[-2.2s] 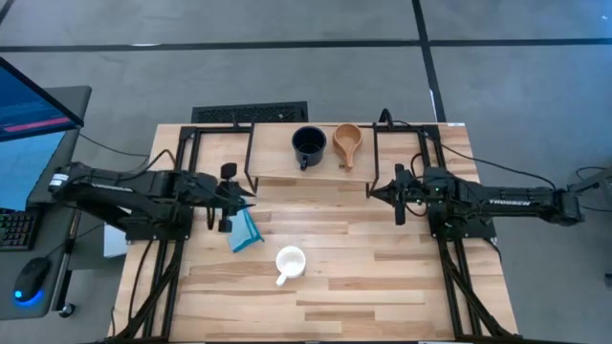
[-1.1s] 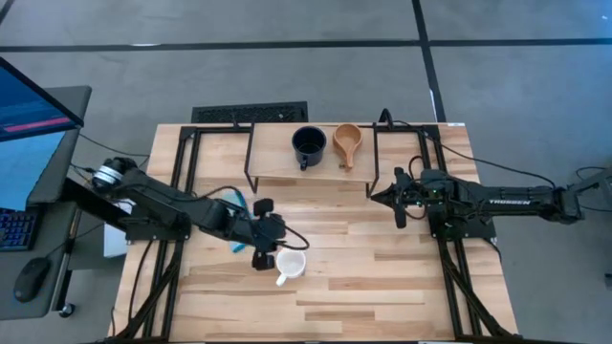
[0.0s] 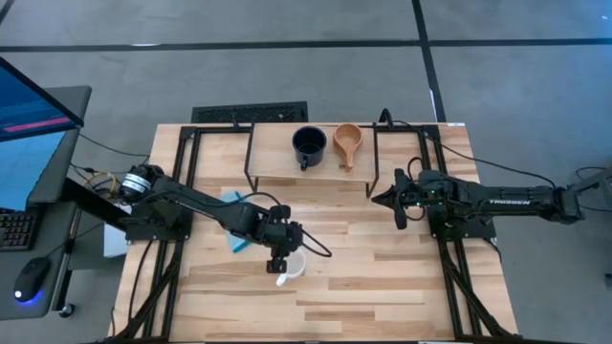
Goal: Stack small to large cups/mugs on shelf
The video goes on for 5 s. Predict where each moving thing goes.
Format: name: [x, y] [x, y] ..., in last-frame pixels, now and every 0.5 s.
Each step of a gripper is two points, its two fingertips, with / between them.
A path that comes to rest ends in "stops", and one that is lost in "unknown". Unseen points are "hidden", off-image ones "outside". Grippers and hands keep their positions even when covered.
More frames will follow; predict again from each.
white mug: [290, 264] [290, 264] [290, 264] [289, 263] [287, 254] [280, 215] [266, 152] [270, 141] [271, 145] stops
robot's left gripper: [294, 241]/[294, 248] [295, 244]/[294, 250] [294, 243]/[294, 249] [293, 247]/[293, 249] [291, 240]/[291, 240] [284, 205]/[284, 205] [256, 135]/[256, 135] [261, 126]/[261, 126] [264, 131]/[264, 131] stops

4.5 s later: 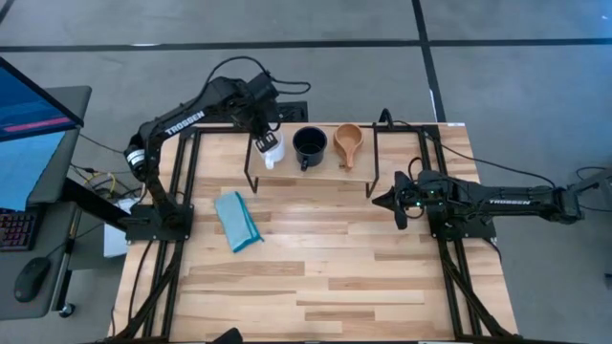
robot's left gripper: [266, 133]/[266, 133] [266, 132]/[266, 132] [266, 132]/[266, 132] [269, 133]/[269, 133] [267, 133]/[268, 135] [269, 132]/[270, 134] [267, 130]/[271, 136] [266, 129]/[270, 136] [263, 111]/[267, 119] [252, 113]/[255, 120] [228, 129]/[228, 129]

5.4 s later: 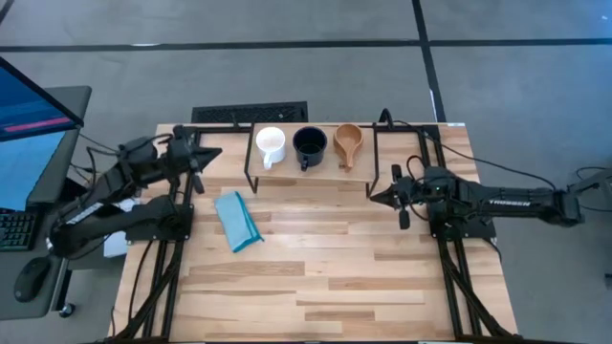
robot's left gripper: [222, 147]/[222, 147] [227, 154]/[227, 154] [222, 162]/[222, 162] [224, 160]/[224, 160] [226, 161]/[226, 161] [230, 162]/[230, 162] stops
robot's right gripper: [370, 200]/[370, 200] [374, 185]/[374, 185] [380, 186]/[380, 186] stops

